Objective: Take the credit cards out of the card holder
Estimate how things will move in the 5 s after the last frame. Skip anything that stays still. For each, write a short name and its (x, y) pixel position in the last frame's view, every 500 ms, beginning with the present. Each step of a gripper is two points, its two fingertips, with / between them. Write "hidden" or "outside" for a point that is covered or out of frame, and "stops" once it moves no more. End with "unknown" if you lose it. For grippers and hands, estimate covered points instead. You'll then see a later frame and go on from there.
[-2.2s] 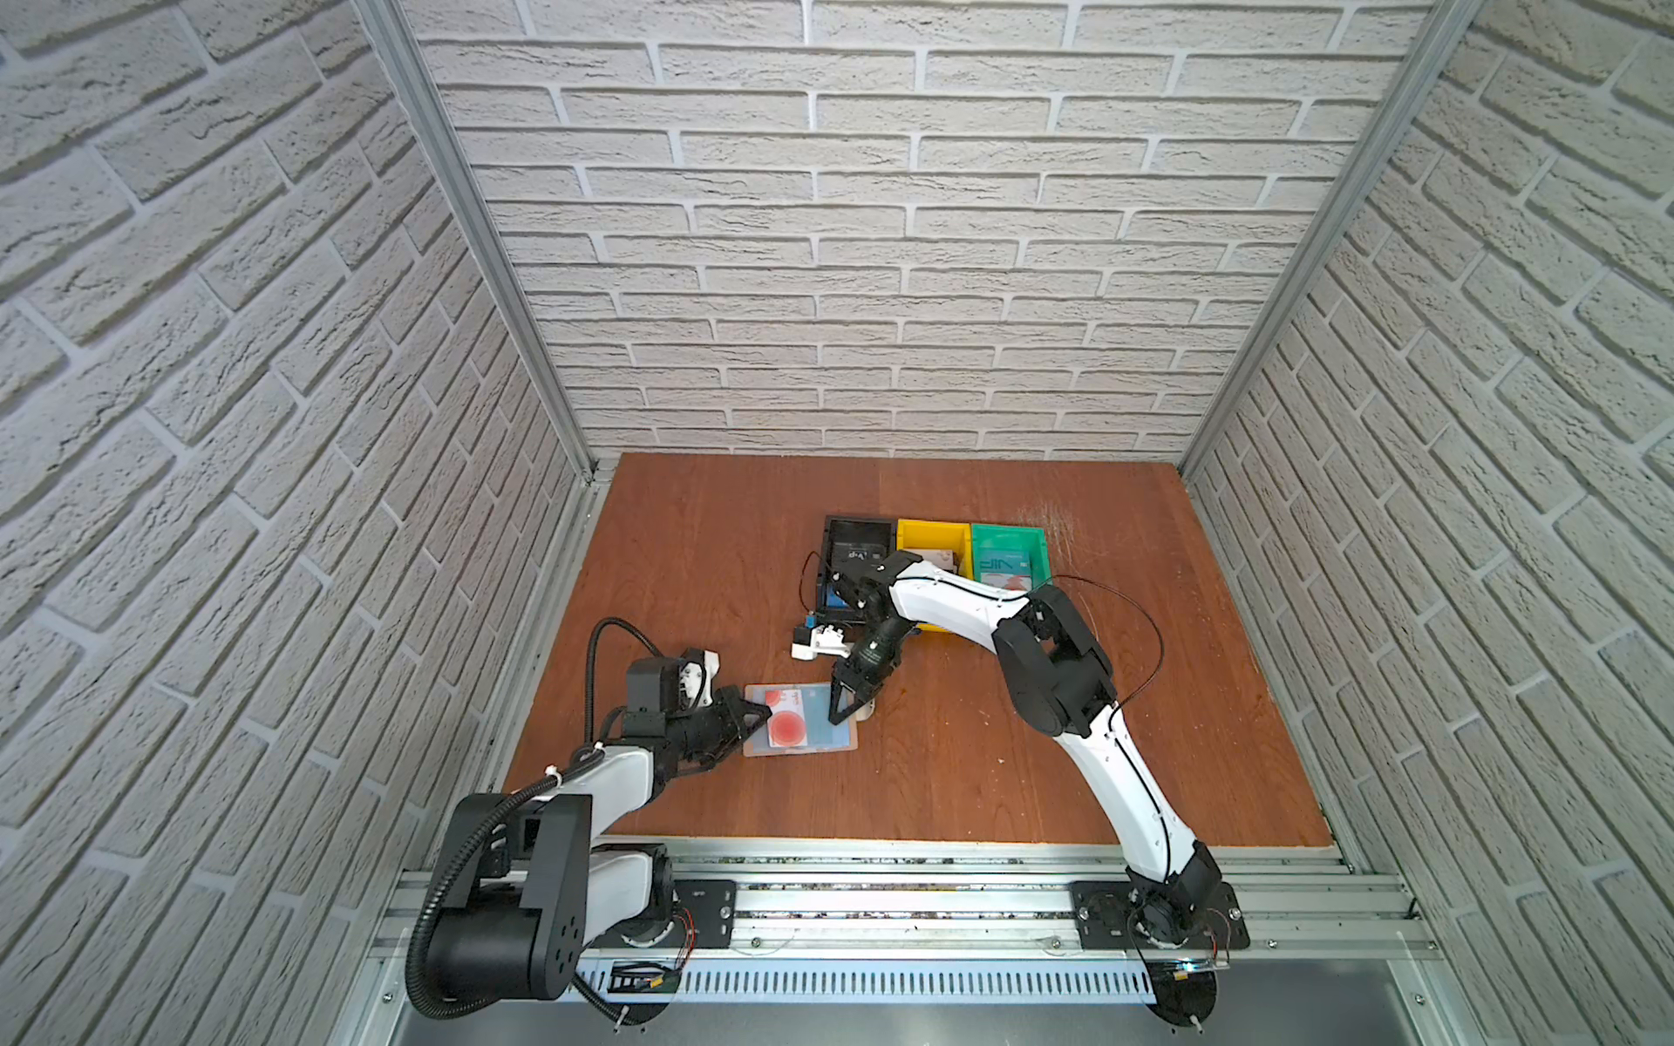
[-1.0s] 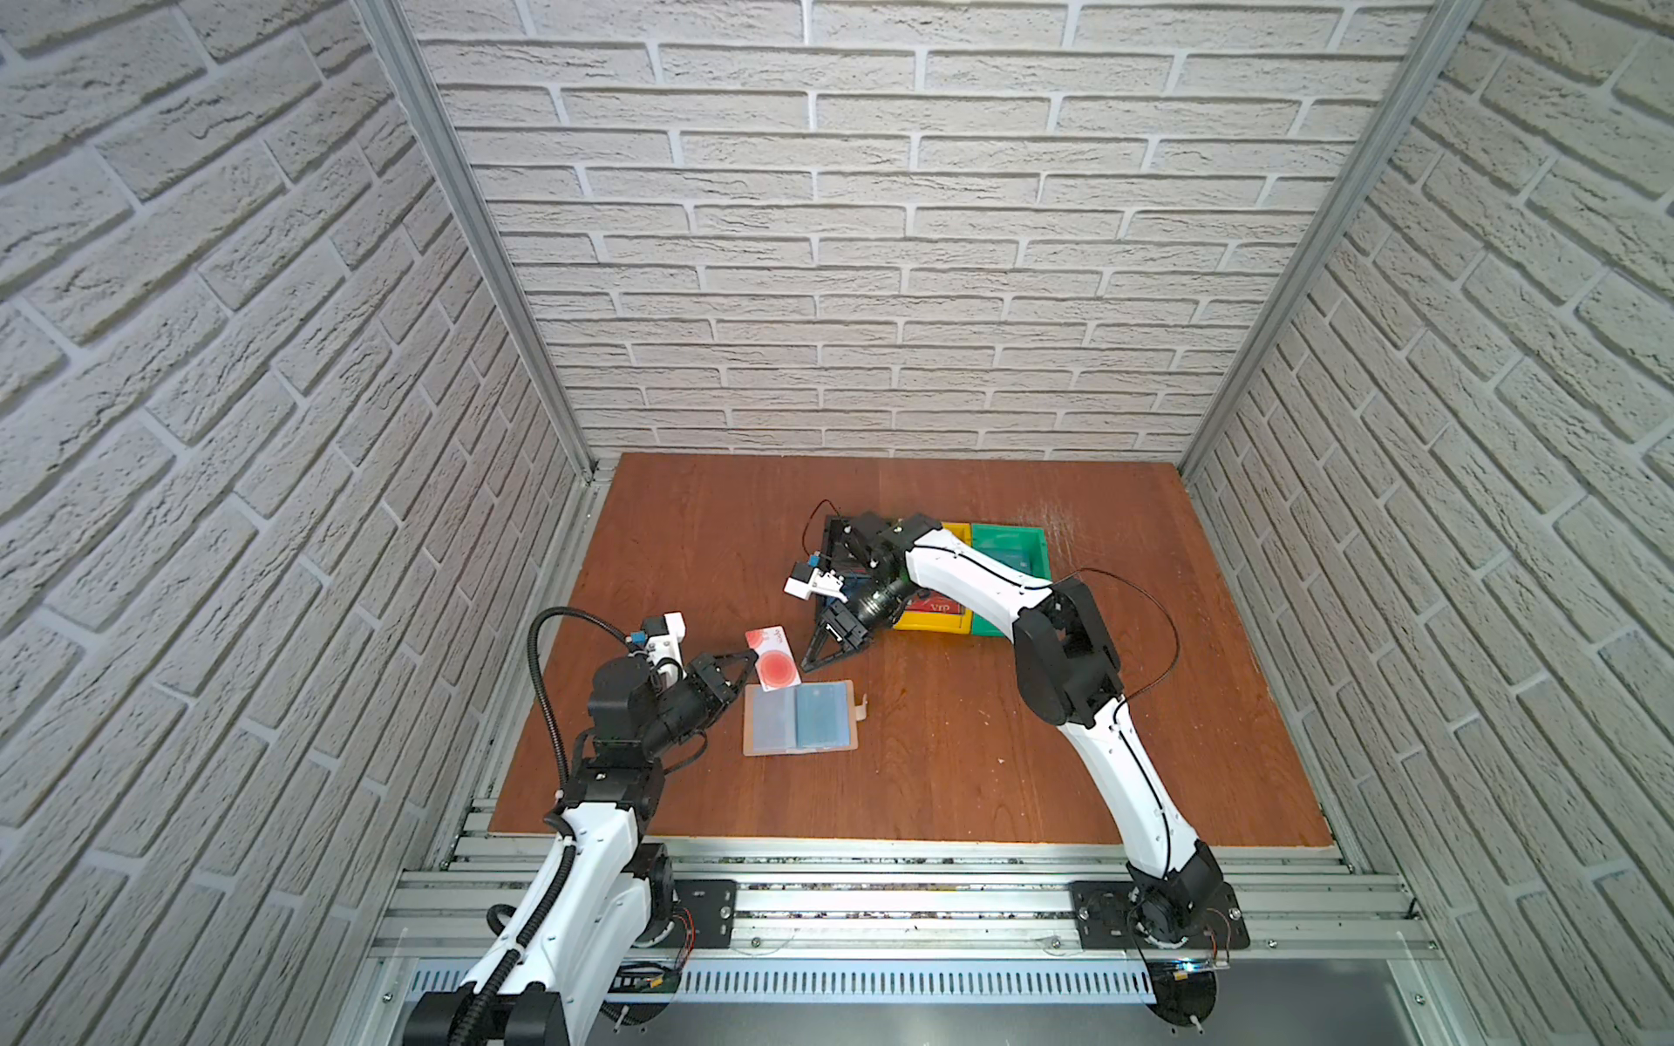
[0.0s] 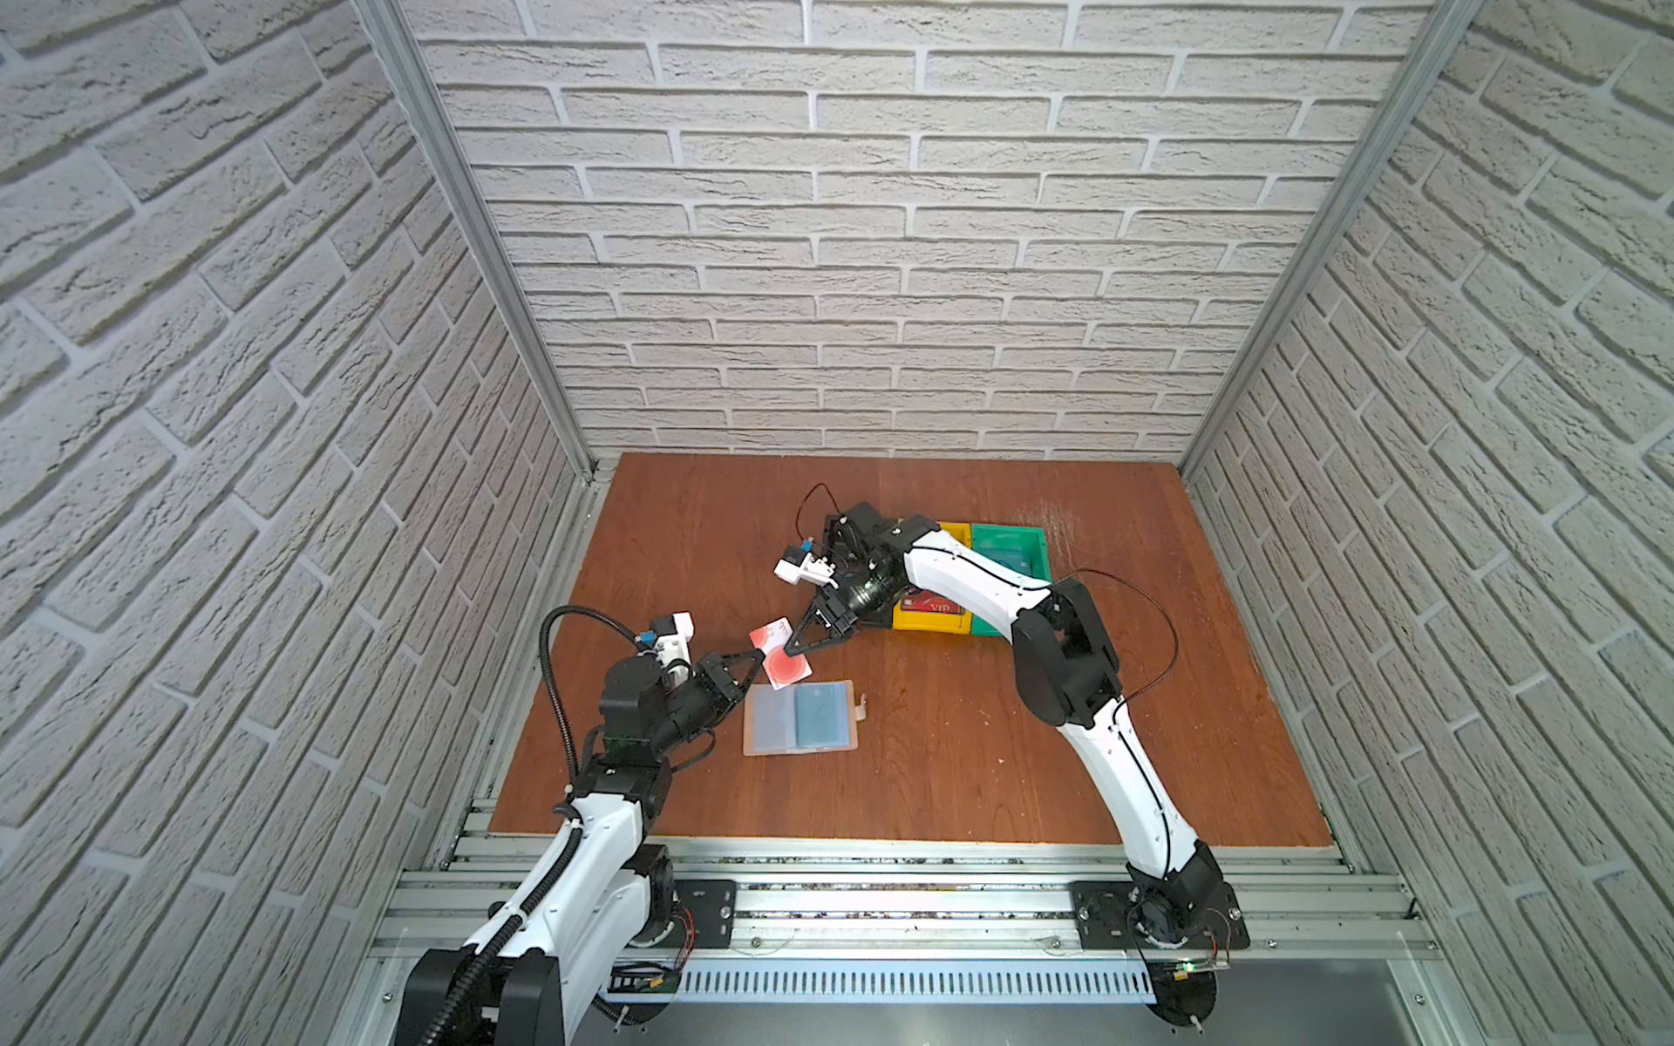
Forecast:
red and white card: (779, 654) (790, 657) (838, 634) (966, 612) (1035, 584) (1020, 595) (1012, 600) stops
robot's left gripper: (764, 656)/(764, 656) (772, 667)/(772, 667) (772, 693)/(775, 688) (775, 687)/(779, 683) (776, 681)/(780, 678) stops
robot's right gripper: (788, 652)/(789, 653) (788, 653)/(789, 653) (835, 630)/(835, 630) (1010, 589)/(1010, 588) (1029, 580)/(1029, 579) (1019, 582)/(1020, 581) (1007, 598)/(1007, 597) (1007, 604)/(1007, 603) (1003, 600)/(1006, 592) (1007, 540)/(1013, 530) (953, 598)/(970, 582)

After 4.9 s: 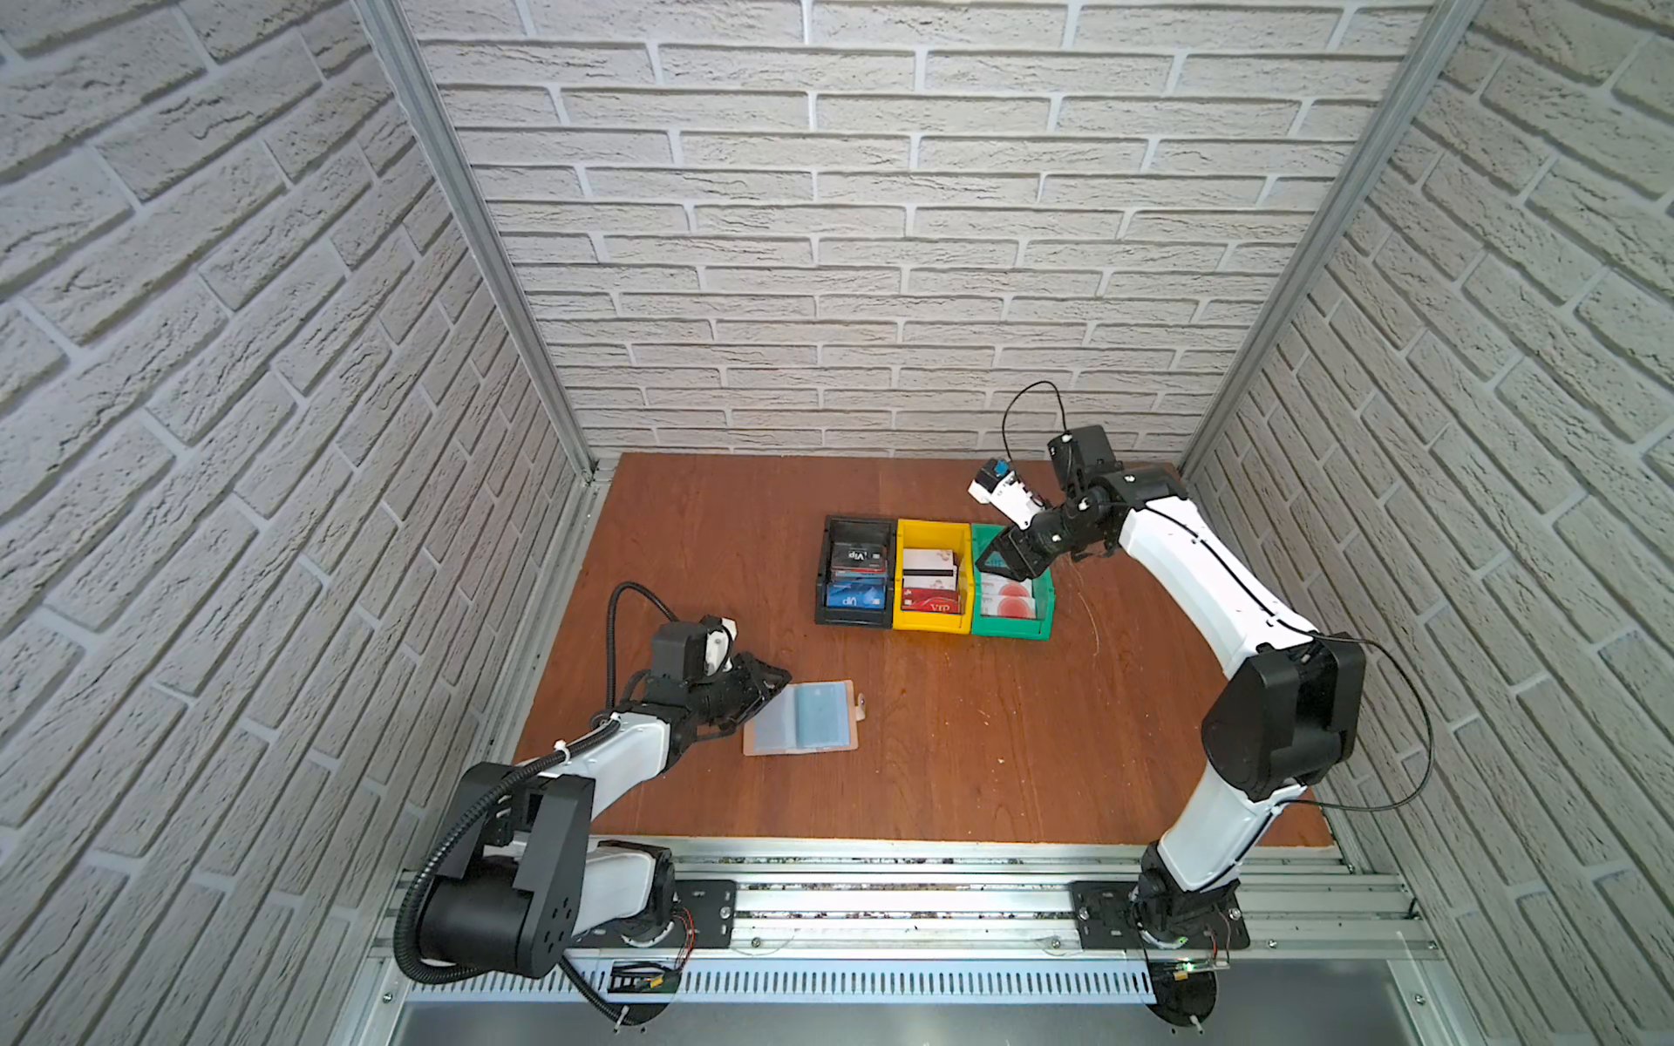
robot's left gripper: (784, 682)/(789, 677) (794, 663)/(798, 659) (793, 664)/(798, 659) (793, 692)/(798, 688) (793, 694)/(798, 689) (794, 693)/(799, 688) (796, 690)/(801, 686) (794, 691)/(799, 687) (769, 691)/(775, 686) (769, 715)/(774, 711) (772, 711)/(776, 707)
robot's right gripper: (978, 567)/(995, 550) (876, 654)/(904, 622) (852, 713)/(853, 712) (859, 739)/(860, 738) (847, 732)/(848, 731) (842, 725)/(843, 724) (845, 722)/(846, 722) (838, 726)/(839, 725) (838, 726)/(838, 725) (836, 718)/(836, 717) (810, 716)/(811, 716)

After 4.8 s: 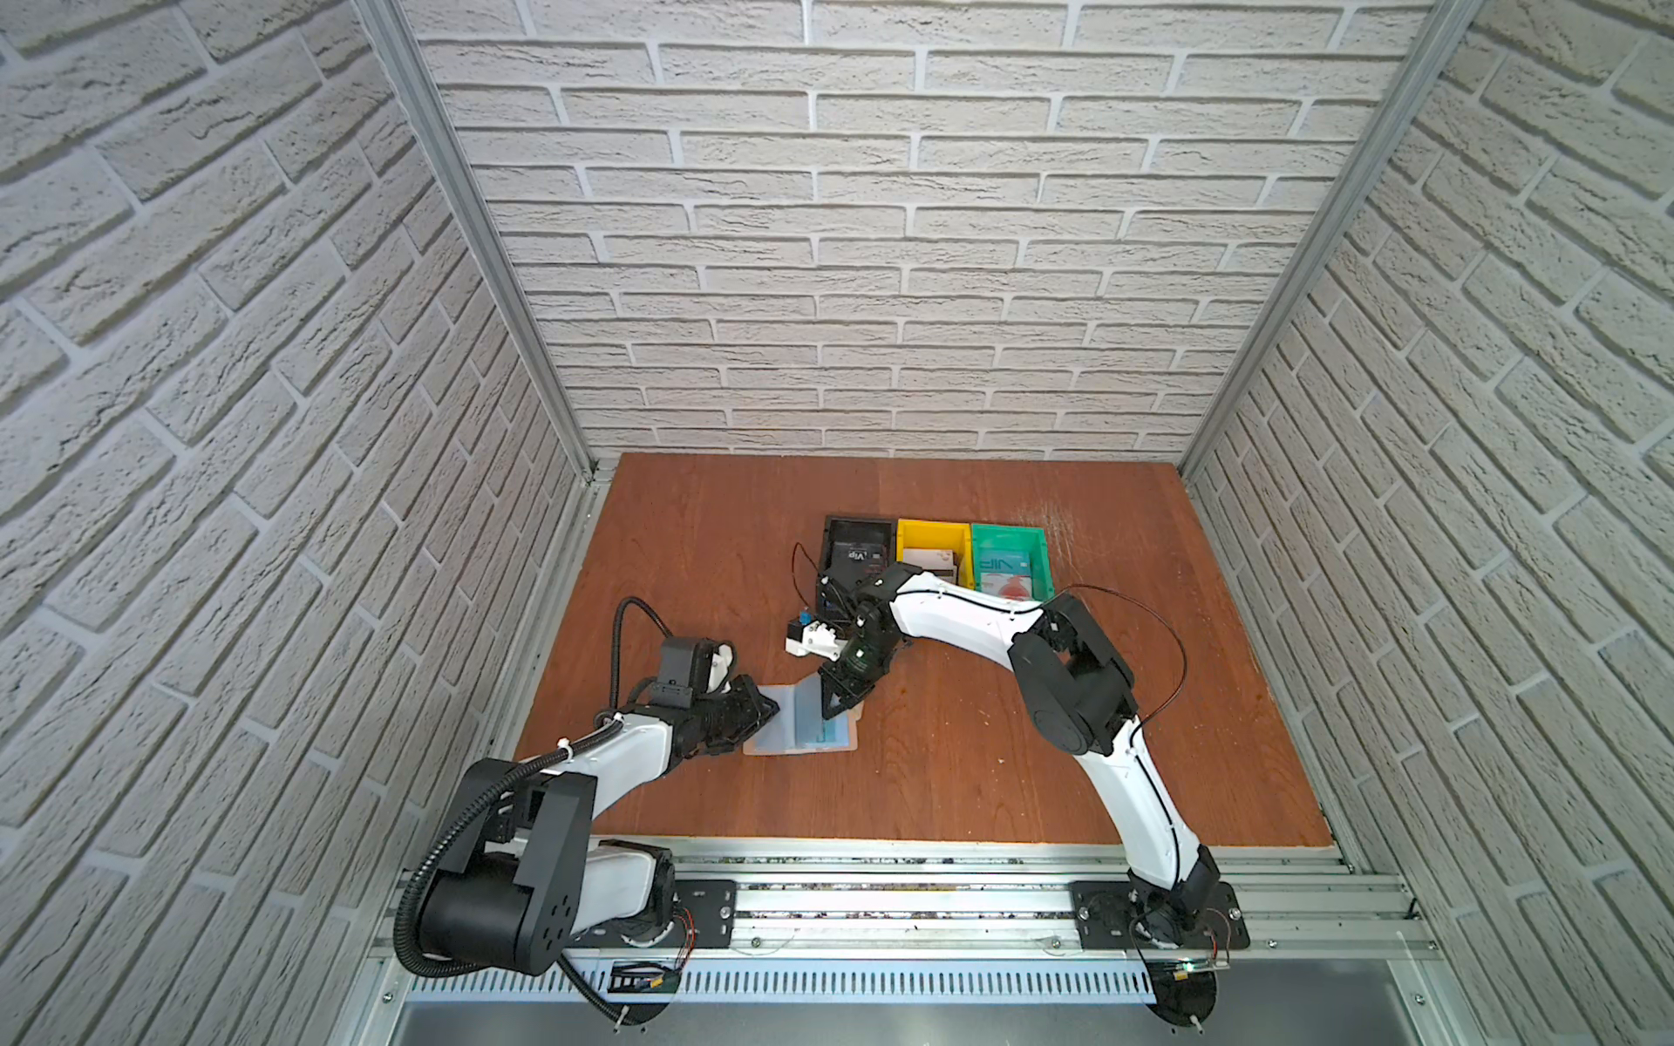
robot's right gripper: (824, 717)/(825, 716) (789, 713)/(790, 713) (784, 728)/(785, 727) (813, 712)/(813, 711) (845, 711)/(845, 710) stops

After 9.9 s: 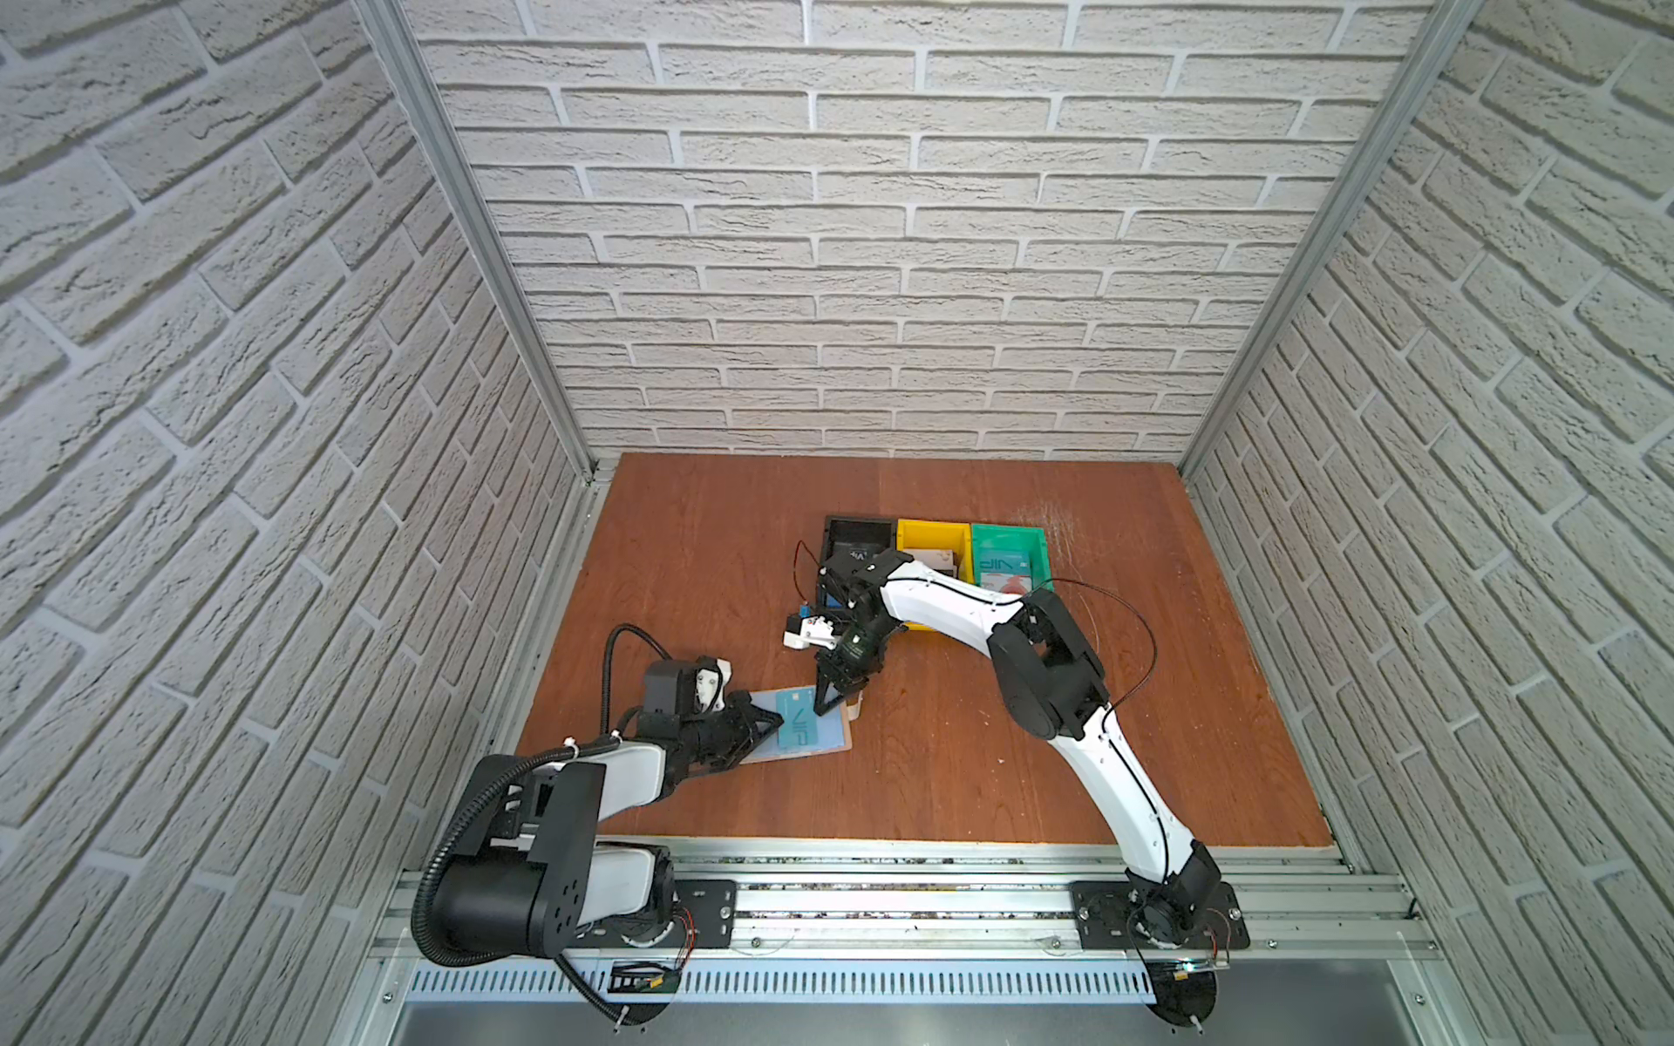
teal card: (798, 722) (801, 719) (805, 717) (804, 717) (801, 717) (798, 717) (798, 717) (798, 717) (788, 717) (766, 702) (771, 676)
robot's left gripper: (781, 722)/(781, 722) (787, 718)/(787, 718) (788, 716)/(788, 716) (786, 718)/(786, 718) (778, 721)/(778, 721) (781, 721)/(781, 721) (781, 721)/(781, 721) (781, 720)/(781, 720) (775, 718)/(775, 718) (755, 714)/(755, 714) (750, 673)/(750, 673)

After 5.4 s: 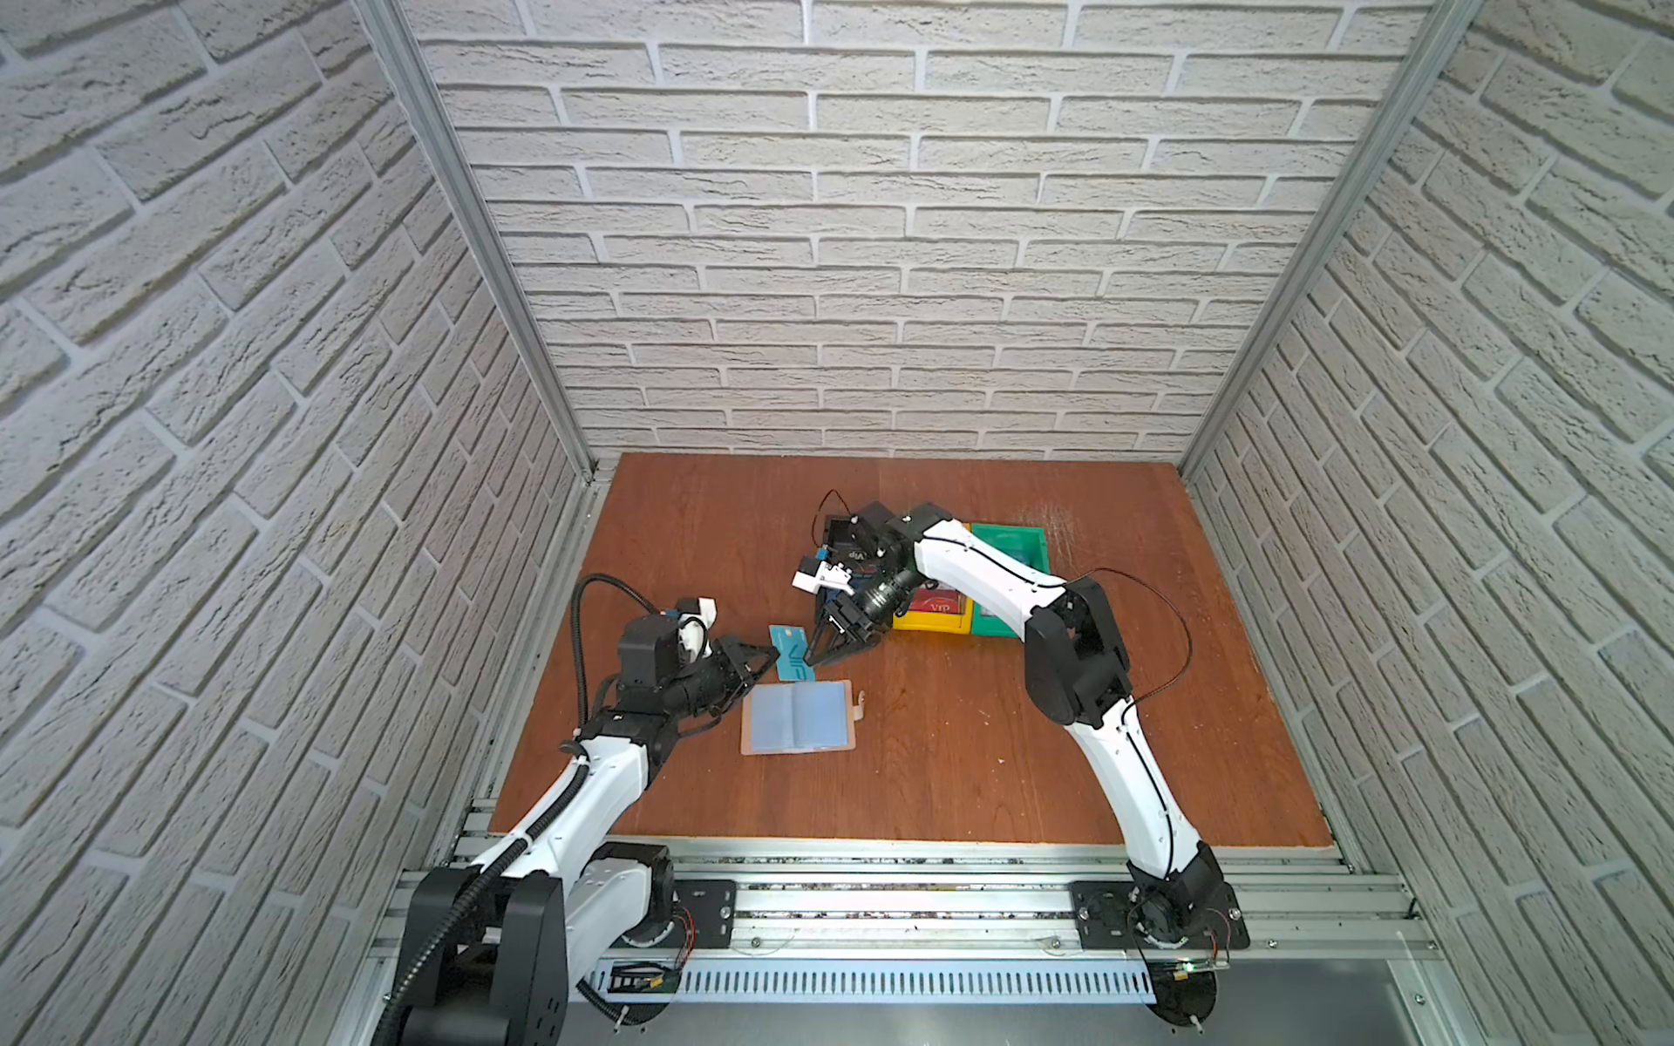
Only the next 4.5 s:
teal card: (790, 654) (800, 647) (803, 645) (802, 644) (802, 647) (871, 599) (950, 548) (982, 545) (996, 561) (997, 559)
robot's right gripper: (808, 663)/(821, 664) (805, 665)/(817, 669) (808, 665)/(819, 669) (815, 659)/(816, 659) (815, 670)/(816, 670) (869, 615)/(870, 616) (952, 556)/(953, 556) (999, 583)/(1000, 584) (996, 572)/(997, 573) (991, 562)/(992, 563)

